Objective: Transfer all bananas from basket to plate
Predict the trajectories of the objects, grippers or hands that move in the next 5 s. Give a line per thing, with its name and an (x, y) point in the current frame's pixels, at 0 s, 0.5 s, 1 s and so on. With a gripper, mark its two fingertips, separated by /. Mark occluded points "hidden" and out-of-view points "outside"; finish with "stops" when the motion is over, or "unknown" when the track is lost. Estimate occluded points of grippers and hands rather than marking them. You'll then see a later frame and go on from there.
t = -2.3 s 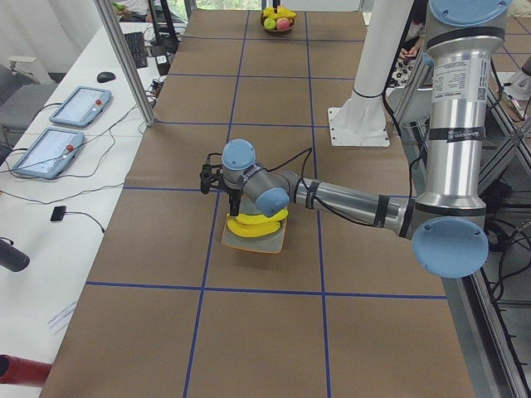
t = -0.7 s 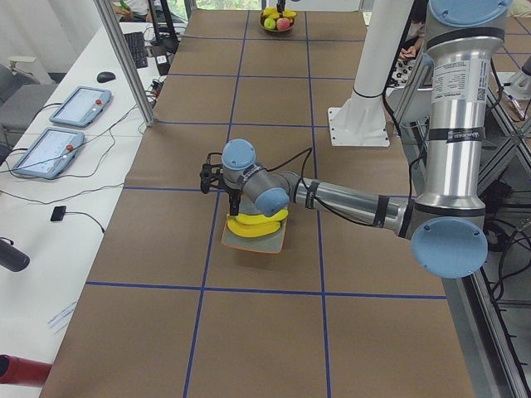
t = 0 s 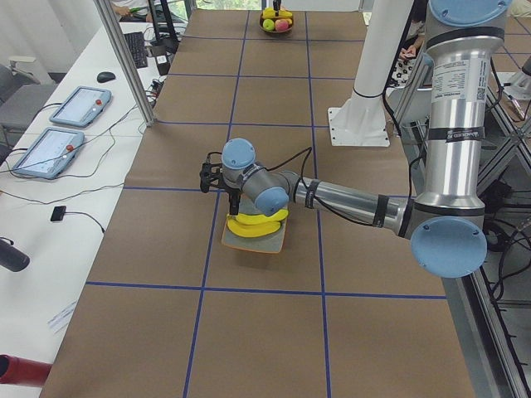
yellow banana: (278, 13) (267, 12) (256, 11) (246, 25) (253, 52) (258, 62) (262, 62) (266, 62) stops
robot's left gripper: (233, 210)/(235, 186) (232, 206)/(233, 182) (218, 182)/(218, 159) (225, 137)/(221, 116) (233, 108)/(228, 87) (240, 89)/(233, 68) (244, 78)/(235, 57) (243, 73)/(235, 52) (247, 71)/(239, 50) (252, 68)/(244, 48) (252, 64)/(247, 50)
robot's right gripper: (277, 17)/(279, 14) (272, 9)/(273, 6) (256, 12)/(258, 10) (245, 26)/(247, 25) (248, 52)/(250, 51) (256, 69)/(257, 69) (258, 66)/(259, 68) (260, 60)/(261, 63) stops

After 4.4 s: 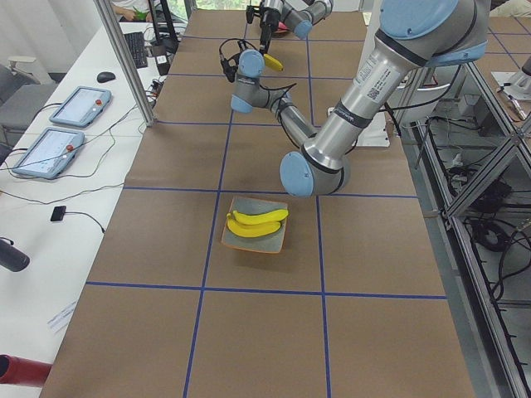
yellow banana: (267, 61) (268, 61) (267, 68) (264, 80) (259, 120) (254, 161) (253, 183) (253, 198) (254, 204) (255, 209) (256, 212)
robot's left gripper: (251, 68)/(243, 48) (253, 66)/(246, 48) (252, 63)/(248, 53) (248, 73)/(244, 63) (246, 123)/(243, 112) (243, 167)/(241, 156) (248, 194)/(247, 184) (249, 201)/(247, 191) (248, 203)/(246, 193) (249, 212)/(247, 196) (247, 208)/(245, 186)
robot's right gripper: (260, 57)/(260, 62) (260, 57)/(261, 62) (261, 53)/(262, 60) (263, 42)/(263, 52) (255, 42)/(257, 49) (248, 42)/(250, 45) (248, 43)/(249, 45) stops

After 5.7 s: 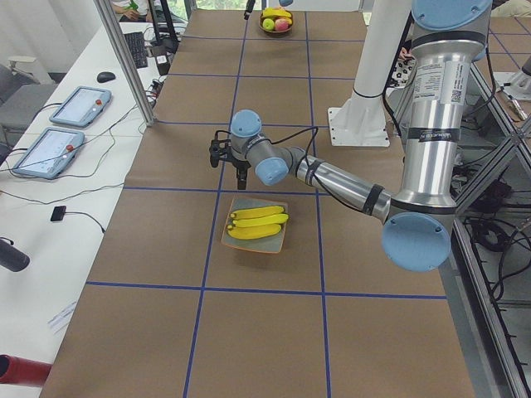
large curved yellow banana: (276, 12) (276, 12) (276, 12) (277, 12) (277, 12) (277, 12) hidden hidden hidden hidden (248, 48)
robot's left gripper: (240, 187)/(241, 165) (237, 195)/(241, 173) (242, 199)/(246, 177) (243, 199)/(247, 177) (243, 198)/(247, 176) (242, 197)/(246, 175) (242, 194)/(245, 172) (239, 184)/(240, 162) (232, 157)/(231, 135) (236, 124)/(235, 104) (246, 103)/(247, 83)
robot's right gripper: (246, 20)/(245, 17) (258, 13)/(257, 8) (270, 13)/(269, 5) (275, 15)/(275, 7) (278, 18)/(277, 10) (279, 20)/(277, 12) (275, 15)/(274, 11) outside (254, 6)/(254, 4) (241, 27)/(243, 24) (242, 55)/(243, 53)

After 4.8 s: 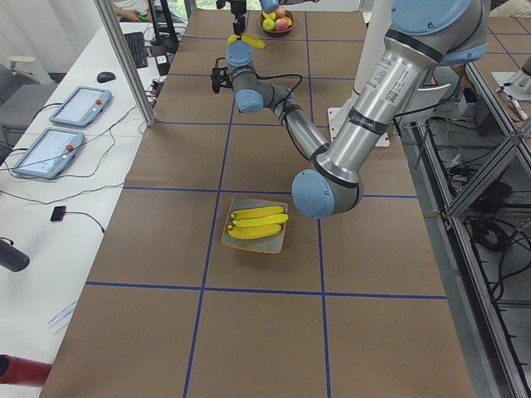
large curved yellow banana: (246, 41) (251, 57) (255, 72) (254, 73) (253, 75) (254, 75) (255, 75) (255, 77) (249, 94) (243, 111) (239, 131)
robot's left gripper: (243, 110)/(243, 90) (249, 98)/(251, 77) (253, 93)/(258, 72) (258, 85)/(263, 64) (262, 84)/(267, 63) (264, 83)/(269, 64) (264, 83)/(268, 65) (265, 78)/(266, 70) (264, 82)/(266, 74) (251, 111)/(252, 103) (245, 134)/(245, 126)
robot's right gripper: (240, 43)/(242, 41) (244, 65)/(246, 64) (248, 72)/(250, 72) (251, 77)/(253, 77) (250, 77)/(252, 77) (251, 76)/(253, 77) (251, 76)/(253, 76) (252, 75)/(254, 76) (247, 65)/(251, 67) (239, 53)/(243, 55) (234, 52)/(239, 53)

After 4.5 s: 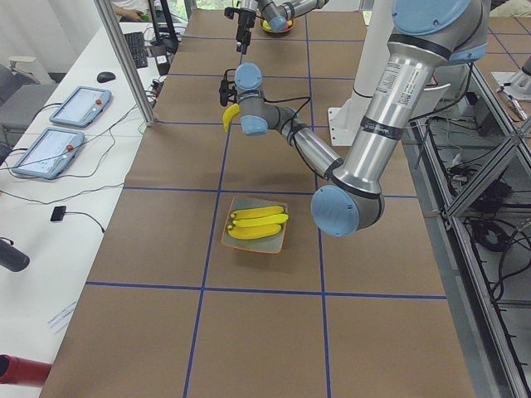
large curved yellow banana: (243, 112) (239, 132) (245, 165) (251, 196) (254, 218) (257, 233) (259, 234) (259, 237) (258, 240) stops
robot's left gripper: (251, 112)/(251, 104) (245, 134)/(245, 127) (251, 166)/(252, 160) (259, 202)/(260, 196) (262, 226)/(264, 220) (263, 236)/(265, 231) (266, 236)/(268, 231) (267, 238)/(269, 233) (267, 241)/(270, 234) (263, 237)/(269, 225) (242, 216)/(252, 203)

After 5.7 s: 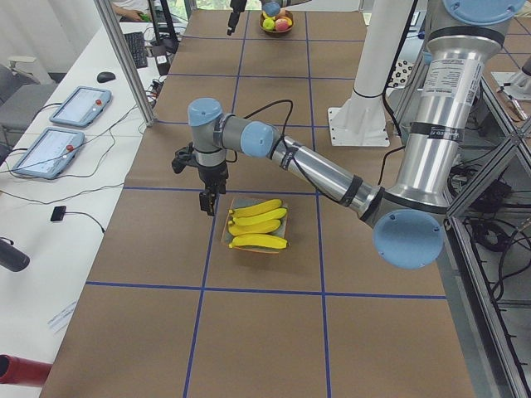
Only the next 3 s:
robot's left gripper: (211, 215)/(222, 195) (198, 236)/(211, 211) (202, 248)/(215, 222) (215, 259)/(226, 232) stops
robot's right gripper: (229, 36)/(232, 33) (241, 20)/(242, 16) (249, 13)/(248, 7) stops

